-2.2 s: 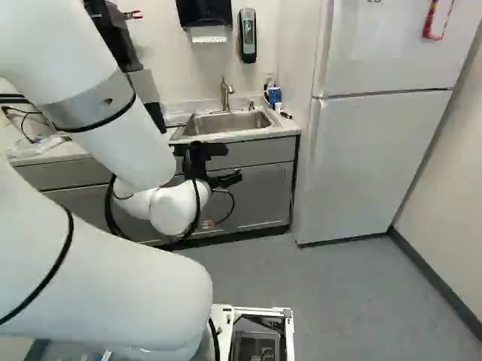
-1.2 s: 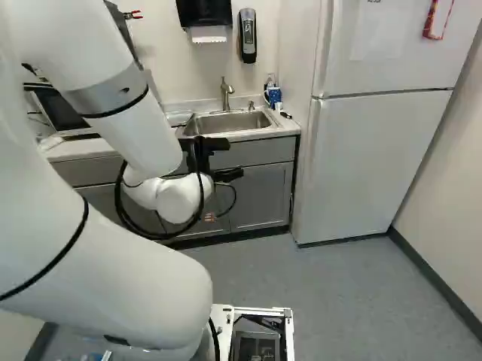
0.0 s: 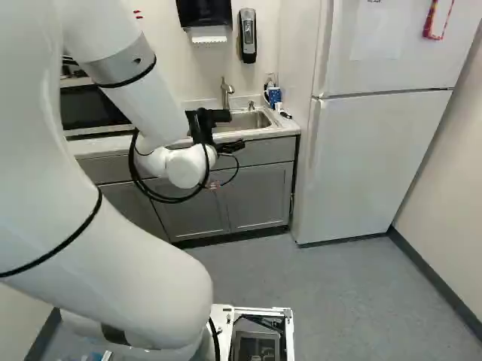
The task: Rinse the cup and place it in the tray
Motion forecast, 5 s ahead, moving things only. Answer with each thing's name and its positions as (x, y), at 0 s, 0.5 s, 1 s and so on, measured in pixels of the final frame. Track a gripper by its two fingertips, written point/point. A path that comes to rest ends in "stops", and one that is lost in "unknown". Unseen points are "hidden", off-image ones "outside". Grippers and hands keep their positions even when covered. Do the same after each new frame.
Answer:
black two-finger gripper: (203, 150)/(242, 144) (202, 140)/(242, 135) (202, 131)/(242, 126) (201, 123)/(242, 118) (201, 116)/(242, 112) (200, 109)/(242, 105) (199, 102)/(242, 99) (199, 95)/(241, 92) (198, 87)/(241, 84) (197, 79)/(240, 76) (196, 71)/(240, 69)

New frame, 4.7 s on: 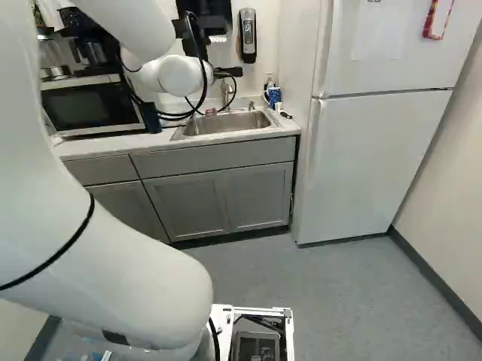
dark blue cup: (151, 117) (151, 117) (151, 117) (151, 117) (151, 117) (145, 119) (138, 120) (137, 121) (150, 120) (164, 119) (178, 118)
metal faucet handle: (223, 80) (223, 80) (223, 80) (223, 80) (223, 80) (220, 80) (215, 80) (217, 80) (232, 80) (250, 80) (269, 80)
black two-finger gripper: (197, 76)/(240, 73) (196, 68)/(240, 66) (195, 60)/(239, 59) (194, 56)/(239, 55) stops

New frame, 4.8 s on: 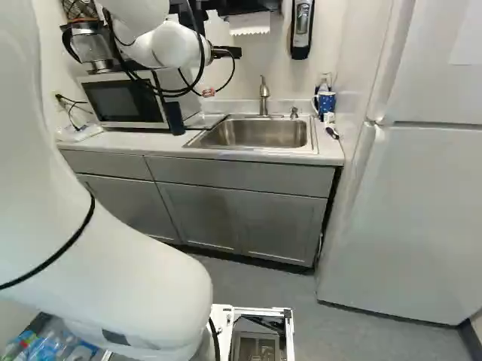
dark blue cup: (174, 118) (185, 118) (187, 119) (178, 122) (172, 123) stops
metal faucet handle: (263, 80) (279, 81) (286, 82) (279, 83) (274, 83) stops
black two-finger gripper: (194, 56)/(239, 54) (194, 56)/(239, 54) (194, 56)/(239, 54) (194, 56)/(239, 54) (194, 56)/(239, 54) (196, 56)/(240, 55) (205, 59)/(247, 58) (217, 66)/(257, 64) (228, 74)/(266, 72) (236, 82)/(272, 79) (240, 86)/(273, 83)

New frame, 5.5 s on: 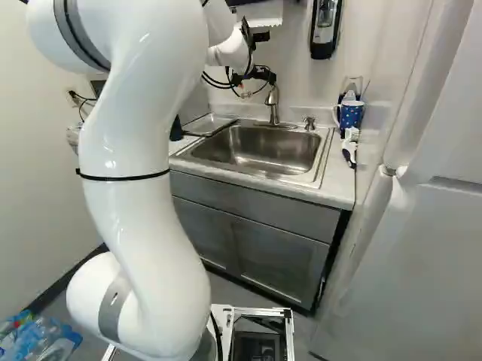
black two-finger gripper: (241, 86)/(273, 83) (242, 81)/(274, 79) (242, 79)/(274, 76) (242, 79)/(276, 76) (246, 80)/(280, 78) (249, 81)/(285, 80) (249, 93)/(286, 92) (248, 104)/(287, 104) (245, 113)/(285, 114) (242, 122)/(281, 125) (232, 125)/(270, 127)

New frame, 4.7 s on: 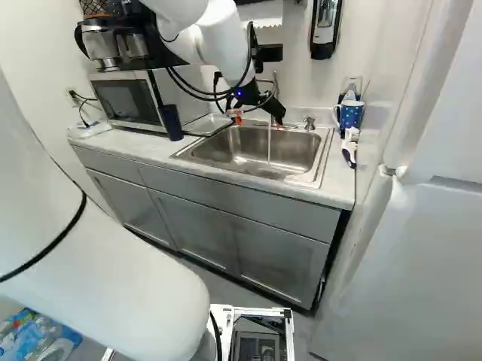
black two-finger gripper: (239, 124)/(279, 127) (227, 126)/(264, 127) (213, 126)/(252, 125) (200, 126)/(237, 125) (188, 127)/(226, 125) (173, 128)/(212, 125) (161, 127)/(199, 123) (152, 127)/(191, 123) (150, 129)/(188, 124) stops

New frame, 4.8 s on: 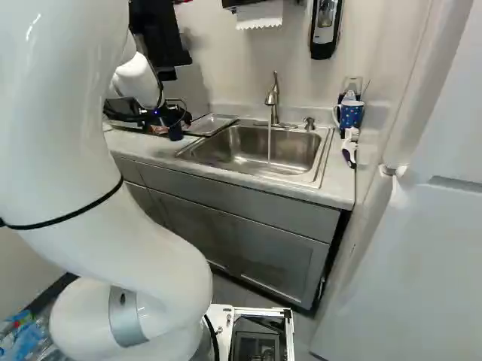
black two-finger gripper: (150, 132)/(188, 126) (150, 130)/(188, 124) (151, 128)/(188, 122) (151, 126)/(188, 120) (152, 123)/(189, 118) (154, 123)/(190, 118) (155, 123)/(190, 118) (157, 123)/(191, 119) stops

